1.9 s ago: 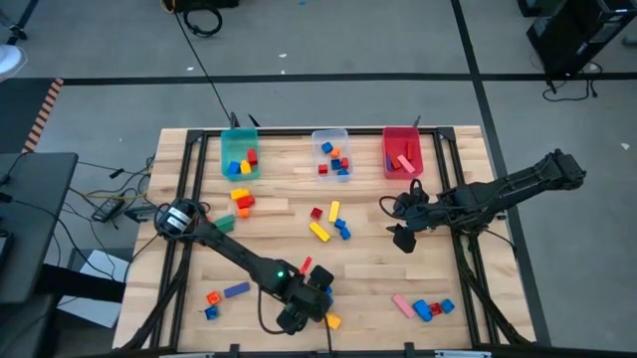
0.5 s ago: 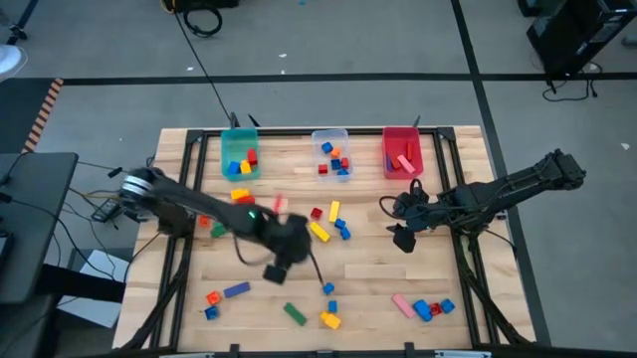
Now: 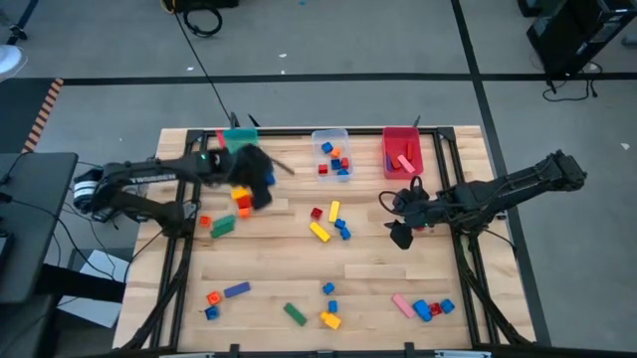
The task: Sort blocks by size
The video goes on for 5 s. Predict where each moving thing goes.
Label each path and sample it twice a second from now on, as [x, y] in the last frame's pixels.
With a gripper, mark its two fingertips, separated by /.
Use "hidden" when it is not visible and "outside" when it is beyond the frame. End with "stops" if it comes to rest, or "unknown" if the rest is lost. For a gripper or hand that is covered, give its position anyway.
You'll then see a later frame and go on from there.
long blue studded block: [268, 177] [245, 138] [236, 148] [235, 145] hidden [235, 145] stops
robot's left gripper: [270, 176]/[273, 184] [240, 147]/[246, 150] [235, 140]/[251, 147] [239, 151]/[255, 159] [213, 188]/[228, 201] [223, 213]/[236, 226] [225, 228]/[237, 240] [228, 231]/[236, 244] [229, 233]/[235, 247] [224, 235]/[222, 251] [221, 235]/[220, 250]
robot's right gripper: [385, 226]/[392, 212] [382, 212]/[392, 202] [382, 205]/[393, 196] [382, 206]/[392, 196] [381, 208]/[390, 197] [379, 208]/[388, 197] [375, 207]/[384, 196] [374, 207]/[383, 196] [373, 206]/[382, 195] [370, 202]/[378, 192] [369, 201]/[378, 192]

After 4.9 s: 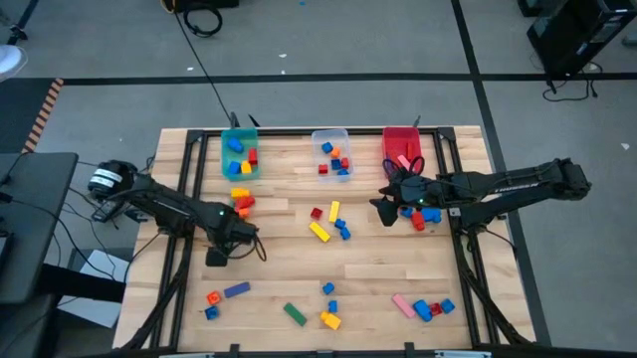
robot's left gripper: [222, 235]/[220, 250] [222, 240]/[222, 246] [262, 230]/[263, 237] [305, 190]/[309, 197] [323, 188]/[325, 195] [331, 192]/[333, 199] [332, 187]/[334, 194] [332, 185]/[335, 192] [330, 184]/[335, 196] [329, 179]/[334, 192] [328, 178]/[334, 190]
robot's right gripper: [369, 201]/[378, 192] [369, 201]/[378, 192] [362, 198]/[371, 189] [353, 193]/[360, 183] [335, 191]/[338, 177] [316, 194]/[318, 179] [317, 191]/[318, 182] [317, 190]/[318, 184] [317, 190]/[318, 184] [338, 160]/[341, 155] [381, 132]/[386, 130]

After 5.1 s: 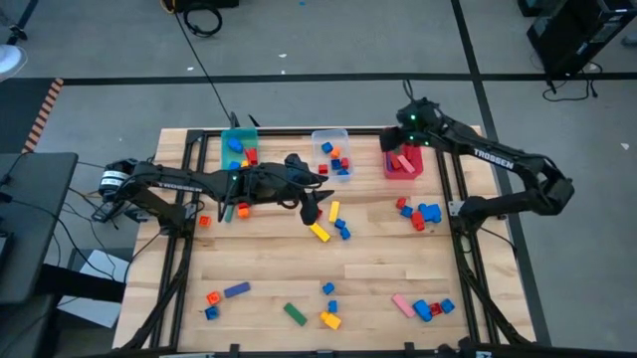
robot's left gripper: [328, 178]/[334, 191] [328, 177]/[334, 189] [328, 177]/[334, 189] [328, 177]/[334, 189] [327, 175]/[333, 187] [328, 179]/[332, 192] [306, 166]/[312, 179] [296, 162]/[301, 176] stops
robot's right gripper: [387, 133]/[392, 132] [394, 148]/[400, 147] [392, 151]/[399, 149] [395, 145]/[402, 144] [395, 165]/[401, 164] [393, 187]/[394, 186] [392, 206]/[393, 206] [410, 211]/[413, 209] [415, 223]/[427, 218] [410, 227]/[422, 223] [409, 223]/[417, 220]

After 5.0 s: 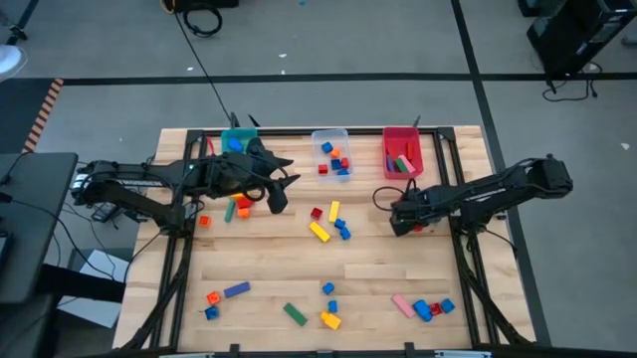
long red studded block: [418, 222] hidden hidden [354, 192] [347, 185] [330, 178] [329, 182] [332, 193] [330, 195] [320, 186] [309, 178]
robot's left gripper: [293, 161]/[300, 175] [295, 161]/[302, 174] [319, 177]/[323, 190] [331, 180]/[331, 196] [331, 182]/[331, 198] [330, 181]/[330, 197] [328, 183]/[328, 197] [330, 192]/[328, 201] [331, 197]/[331, 201] [330, 193]/[330, 194] [308, 183]/[308, 183]
robot's right gripper: [409, 223]/[417, 220] [394, 225]/[401, 221] [357, 193]/[361, 187] [348, 200]/[349, 192] [345, 191]/[345, 181] [329, 185]/[329, 175] [328, 193]/[327, 182] [329, 207]/[327, 198] [330, 211]/[328, 203] [335, 205]/[334, 191] [347, 202]/[349, 185]

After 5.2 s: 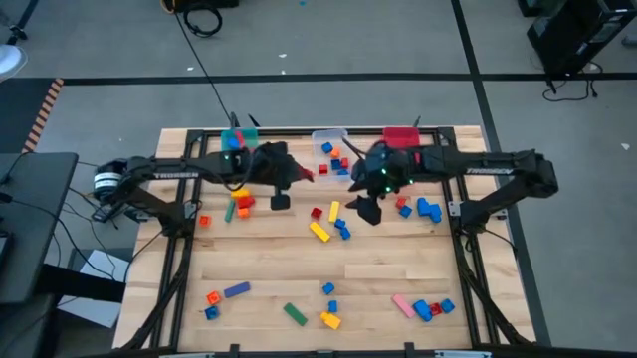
long red studded block: [305, 174] hidden hidden hidden hidden hidden hidden [236, 152] stops
robot's left gripper: [301, 178]/[301, 178] [265, 151]/[265, 151] [242, 148]/[243, 149] [240, 148]/[245, 149] [253, 153]/[257, 156] [263, 160]/[267, 164] [279, 167]/[283, 171] [277, 188]/[281, 192] [276, 194]/[280, 198] stops
robot's right gripper: [346, 208]/[349, 193] [360, 218]/[366, 209] [358, 207]/[365, 199] [355, 198]/[362, 190] [349, 204]/[357, 194] [354, 207]/[365, 197] [355, 225]/[367, 215] [345, 242]/[356, 231] [340, 240]/[352, 229] [345, 238]/[349, 234] [344, 234]/[348, 230]

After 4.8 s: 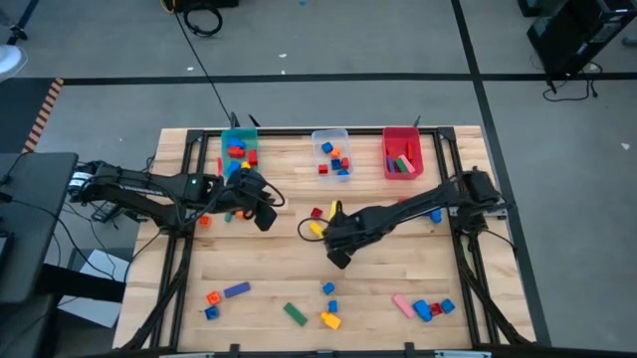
robot's left gripper: [271, 195]/[275, 200] [272, 195]/[276, 200] [276, 187]/[279, 193] [275, 182]/[278, 188] [274, 182]/[277, 191] [277, 180]/[283, 191] [273, 216]/[278, 227] [258, 266]/[260, 281] [241, 284]/[243, 297] [235, 289]/[239, 301] [239, 297]/[240, 300]
robot's right gripper: [345, 244]/[349, 240] [342, 196]/[347, 193] [326, 164]/[331, 163] [327, 160]/[335, 157] [328, 162]/[339, 157] [350, 187]/[360, 178] [382, 229]/[392, 222] [386, 237]/[395, 229] [384, 238]/[392, 231] stops

